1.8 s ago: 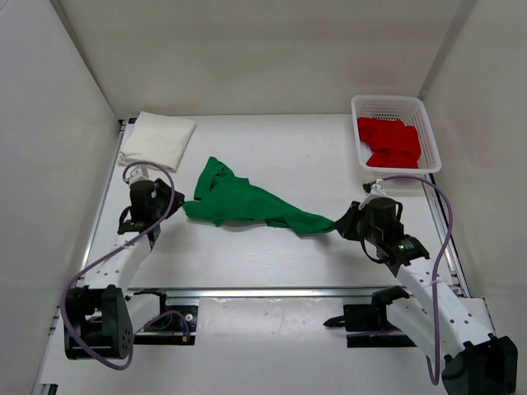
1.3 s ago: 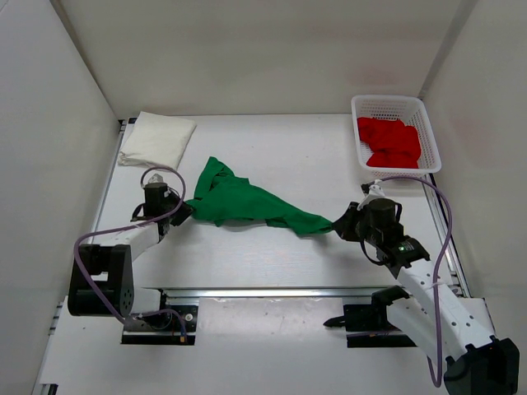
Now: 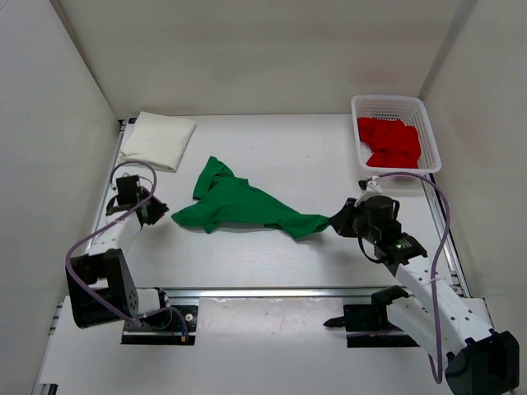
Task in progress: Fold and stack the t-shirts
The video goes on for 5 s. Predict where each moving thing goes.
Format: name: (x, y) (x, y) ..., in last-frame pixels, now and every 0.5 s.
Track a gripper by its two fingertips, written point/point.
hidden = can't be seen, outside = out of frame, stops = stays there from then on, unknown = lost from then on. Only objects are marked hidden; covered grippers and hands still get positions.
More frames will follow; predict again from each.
green t-shirt: (240, 206) (240, 206) (240, 206) (261, 194) (270, 185) (272, 153) (258, 109) (253, 162) (265, 188) (266, 191) (265, 180)
robot's left gripper: (164, 212)/(167, 209) (171, 221)/(176, 215) (179, 213)/(179, 213) (189, 157)/(189, 157) (145, 101)/(145, 101) (179, 121)/(179, 121) (142, 80)/(142, 80) (171, 202)/(171, 202) (172, 219)/(172, 219) (177, 220)/(177, 220) (175, 202)/(175, 202)
robot's right gripper: (329, 220)/(331, 220) (326, 221)/(328, 221) (327, 223)/(329, 223) (349, 180)/(352, 180) (388, 72)/(391, 72) (346, 87)/(348, 87) (384, 41)/(387, 42) (348, 218)/(350, 219) (349, 232)/(350, 232) (351, 233)/(352, 234) (344, 186)/(346, 187)

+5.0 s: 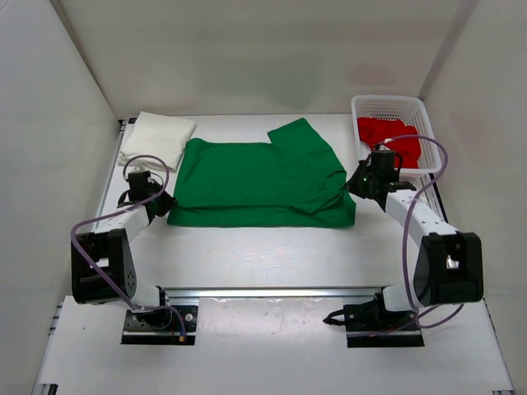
green t-shirt: (265, 180) (265, 179) (265, 179) (265, 179) (266, 180) (269, 192) (271, 200) stops
robot's left gripper: (175, 202)/(175, 202) (172, 199)/(174, 197) (164, 201)/(169, 195) (174, 223)/(181, 213) (179, 219)/(179, 219) (179, 232)/(179, 232) (173, 240)/(185, 228) (192, 226)/(192, 226) (190, 217)/(190, 217) (189, 204)/(191, 203) (211, 218)/(212, 216)
robot's right gripper: (344, 186)/(346, 187) (339, 169)/(341, 170) (347, 194)/(349, 194) (347, 215)/(356, 220) (351, 216)/(353, 217) (361, 233)/(363, 235) (359, 229)/(370, 238) (322, 223)/(324, 223) (317, 225)/(318, 225) (313, 225)/(314, 226) (296, 188)/(297, 188)

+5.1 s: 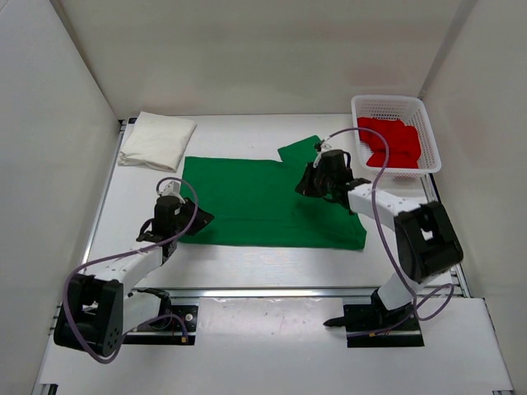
green t-shirt: (271, 199) (271, 199) (269, 209) (268, 218) stops
robot's left gripper: (211, 218)/(213, 216) (239, 222)/(239, 222) (221, 244)/(221, 244) (215, 218)/(224, 214) (182, 177)/(187, 174) (171, 179)/(178, 175) (177, 178)/(177, 177) (180, 176)/(180, 176) stops
robot's right gripper: (295, 189)/(297, 190) (297, 230)/(299, 230) (302, 247)/(304, 247) (299, 232)/(301, 231) (296, 239)/(298, 239) (291, 239)/(293, 239) (293, 231)/(294, 231) (304, 162)/(310, 163) (305, 146)/(314, 146) (308, 148)/(314, 148) (313, 146)/(315, 147)

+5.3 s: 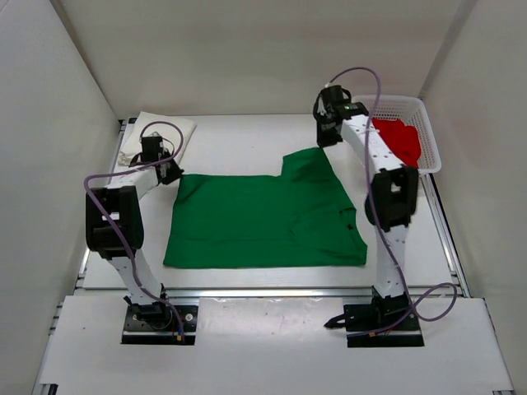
green t-shirt: (268, 217) (265, 223) (267, 230) stops
robot's left gripper: (180, 175)/(180, 175) (174, 184)/(174, 184) (169, 192)/(169, 192) (171, 216)/(171, 215) (177, 199)/(183, 195) (205, 208)/(210, 205) (210, 211)/(216, 208) (213, 209)/(219, 207) (239, 199)/(246, 198) (240, 210)/(247, 209) (244, 209)/(251, 208)
robot's right gripper: (321, 146)/(323, 146) (337, 184)/(339, 184) (349, 202)/(351, 202) (347, 240)/(348, 240) (339, 224)/(341, 225) (305, 212)/(316, 212) (302, 216)/(304, 215) (298, 239)/(301, 238) (315, 218)/(317, 218) (292, 249)/(294, 249) (304, 233)/(306, 233)

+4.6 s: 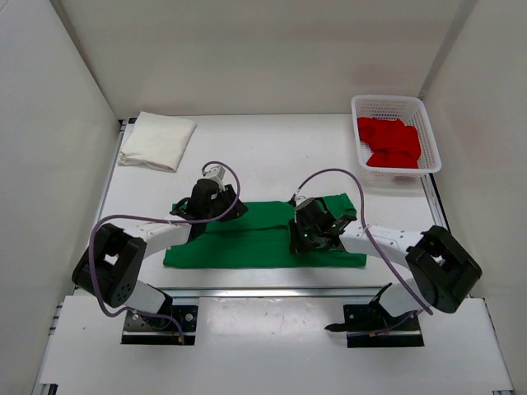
green t-shirt: (267, 234) (266, 234) (264, 231) (246, 202) (245, 185) (246, 185) (253, 188) (272, 194) (274, 195) (271, 204) (273, 182)
robot's left gripper: (240, 210)/(247, 208) (244, 210)/(251, 208) (220, 219)/(225, 215) (226, 203)/(230, 202) (219, 220)/(221, 219) (212, 218)/(215, 217) (219, 222)/(222, 221) (226, 248)/(237, 249) (239, 261)/(240, 261) (237, 271)/(237, 271) (244, 189)/(244, 189)
robot's right gripper: (290, 249)/(292, 249) (304, 242)/(306, 242) (310, 224)/(312, 225) (267, 155)/(269, 155) (256, 173)/(264, 171) (238, 224)/(248, 224) (275, 222)/(276, 223) (307, 246)/(316, 247) (303, 269)/(304, 269) (305, 274)/(306, 274) (313, 198)/(315, 199)

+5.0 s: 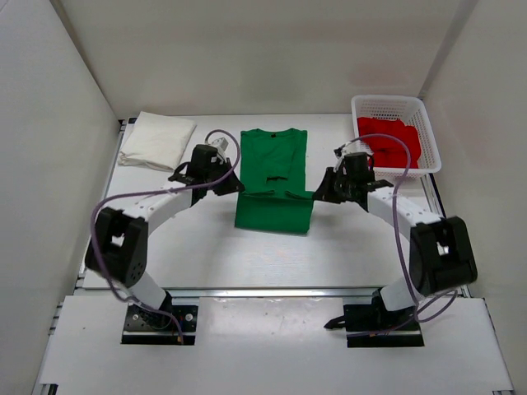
green t-shirt: (273, 181) (275, 175) (275, 175) (273, 185) (274, 192) (274, 194) (274, 194) (274, 194) (274, 194) (272, 206) (270, 208)
robot's left gripper: (244, 188)/(244, 188) (242, 181)/(243, 181) (249, 187)/(253, 185) (250, 220)/(252, 220) (239, 234)/(243, 233) (229, 245)/(238, 245) (233, 240)/(251, 239) (235, 243)/(246, 243) (242, 242)/(244, 242) (239, 256)/(239, 256) (240, 213)/(240, 213)
robot's right gripper: (313, 196)/(315, 197) (308, 175)/(310, 176) (303, 177)/(305, 178) (295, 216)/(297, 216) (299, 226)/(301, 226) (268, 201)/(269, 201) (271, 192)/(273, 192) (291, 216)/(299, 216) (306, 237)/(313, 238) (307, 250)/(309, 250) (305, 215)/(307, 215)

